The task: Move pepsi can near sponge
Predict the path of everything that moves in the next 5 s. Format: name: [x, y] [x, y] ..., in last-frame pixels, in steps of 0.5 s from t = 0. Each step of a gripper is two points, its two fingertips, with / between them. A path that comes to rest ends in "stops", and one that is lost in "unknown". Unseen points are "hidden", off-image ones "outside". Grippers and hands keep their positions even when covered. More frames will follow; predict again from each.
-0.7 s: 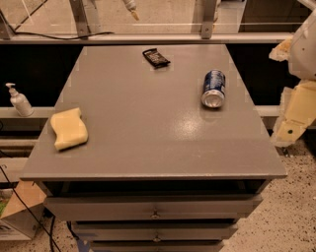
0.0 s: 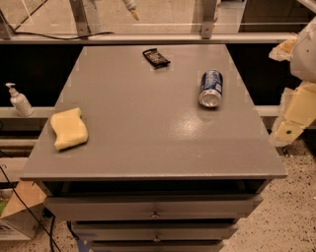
blue pepsi can: [211, 89] [213, 89] [212, 89] [213, 89] [213, 89] [212, 89] [212, 89] [212, 88] [201, 82] [182, 73] [163, 70]
robot gripper: [276, 143]/[271, 55] [256, 122]/[266, 42] [247, 115]/[260, 39] [225, 116]/[248, 55] [208, 111]/[235, 64] [197, 104]/[225, 70] [195, 100]/[219, 75] [195, 100]/[212, 82] [190, 96]/[203, 82] [181, 90]/[190, 75] [168, 86]/[175, 68]

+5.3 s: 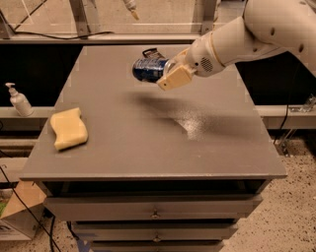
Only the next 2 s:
blue pepsi can: [153, 70] [136, 77] [117, 85] [104, 96] [96, 108]
robot gripper: [159, 86]/[166, 66] [144, 92]/[151, 71] [126, 99]/[133, 78] [114, 110]/[121, 88] [108, 122]/[115, 99]

